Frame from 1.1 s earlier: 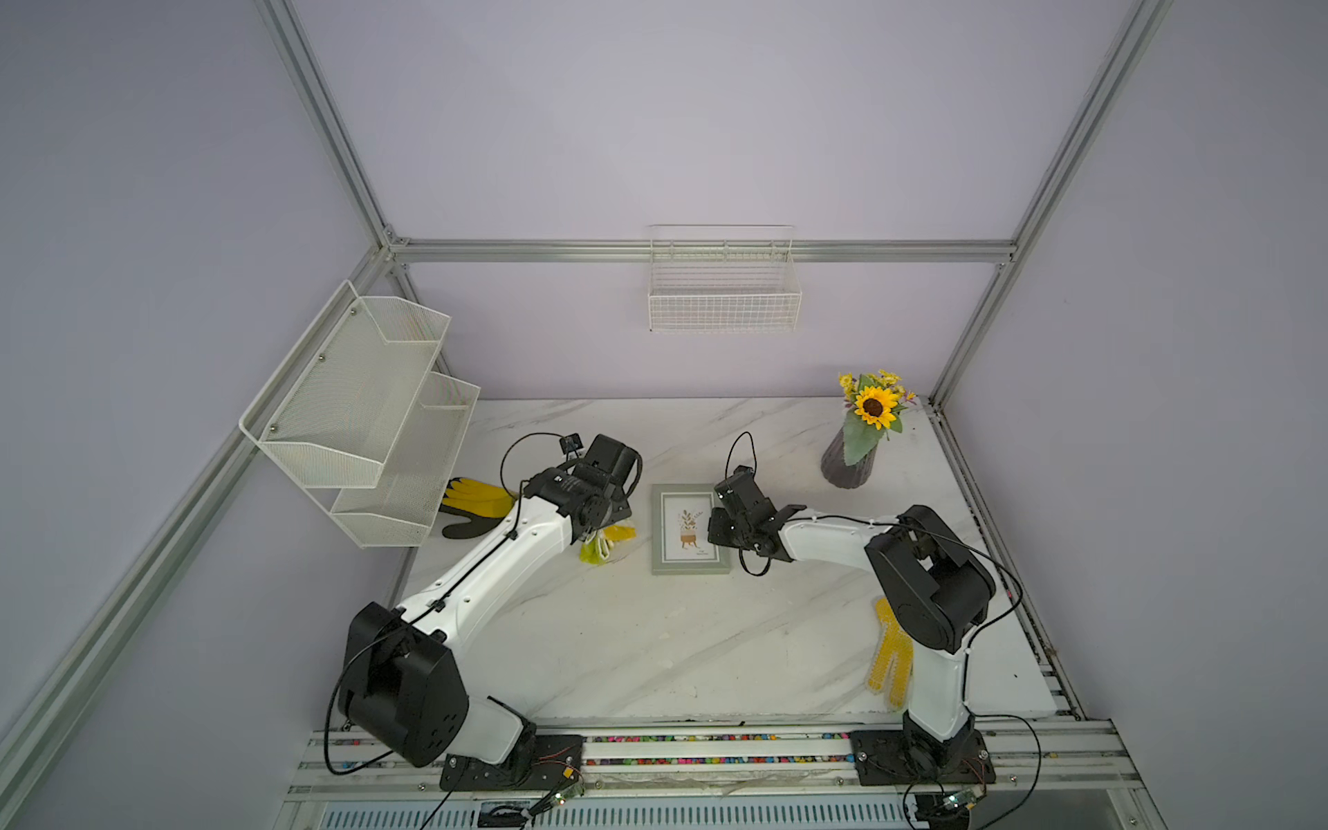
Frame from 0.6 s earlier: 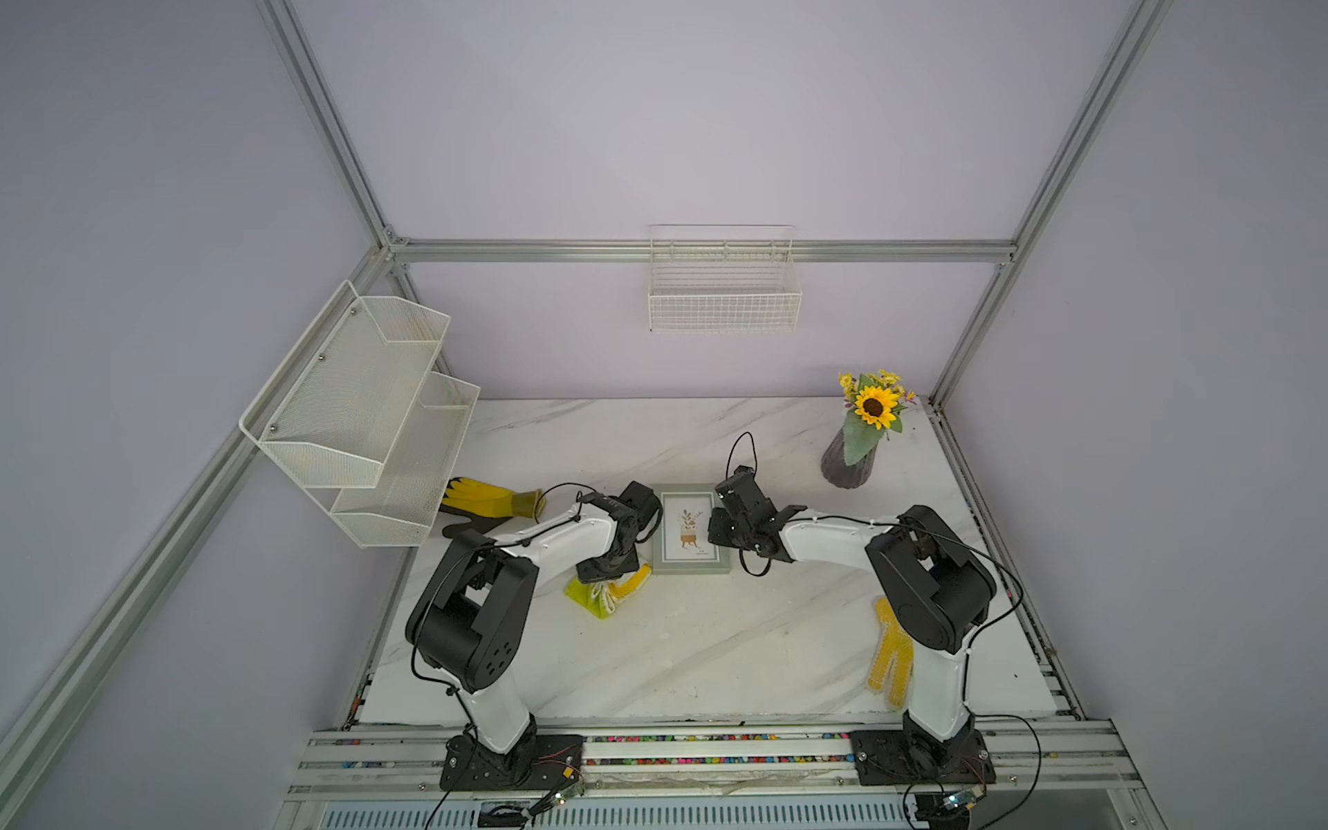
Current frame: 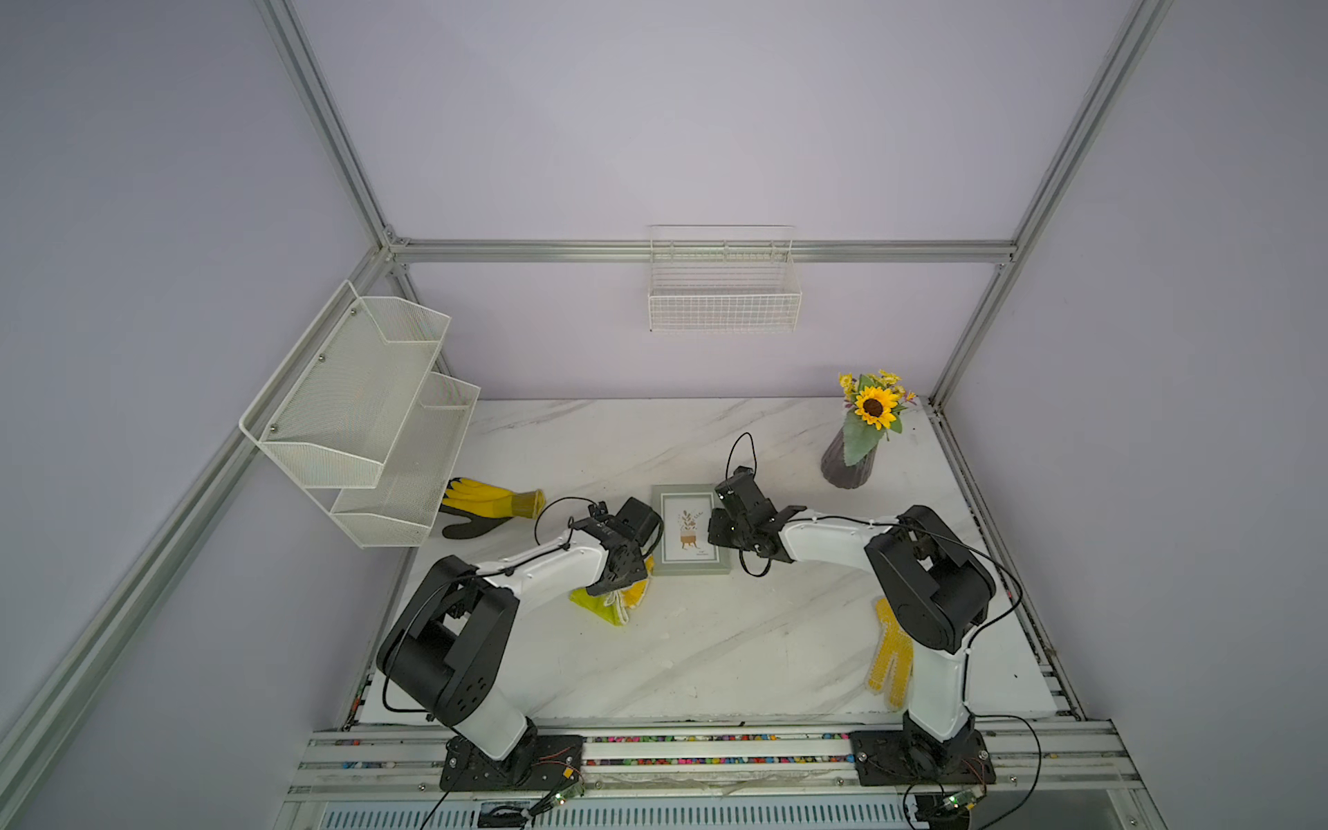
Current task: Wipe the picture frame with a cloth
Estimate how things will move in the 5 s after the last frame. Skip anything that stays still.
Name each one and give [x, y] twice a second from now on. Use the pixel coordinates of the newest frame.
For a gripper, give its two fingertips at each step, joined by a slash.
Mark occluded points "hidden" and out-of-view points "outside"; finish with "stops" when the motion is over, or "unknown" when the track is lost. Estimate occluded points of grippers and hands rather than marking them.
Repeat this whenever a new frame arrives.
yellow and white cloth: [612, 589] [575, 539] [596, 579] [612, 588] stops
robot's left gripper: [613, 574]/[616, 573] [566, 509]/[569, 509] [583, 556]/[586, 557] [611, 573]/[650, 572] [605, 542]/[658, 533] [538, 523]/[592, 501] [501, 528]/[558, 511] [506, 524]/[557, 519] [495, 515]/[547, 507] stops
robot's right gripper: [711, 530]/[724, 532] [711, 530]/[724, 532] [714, 533]/[727, 535] [715, 534]/[729, 536] [717, 534]/[731, 536] [720, 527]/[751, 529] [762, 503]/[812, 497] [800, 515]/[854, 512] [846, 509]/[904, 519] [884, 496]/[925, 504] [875, 477]/[926, 486]

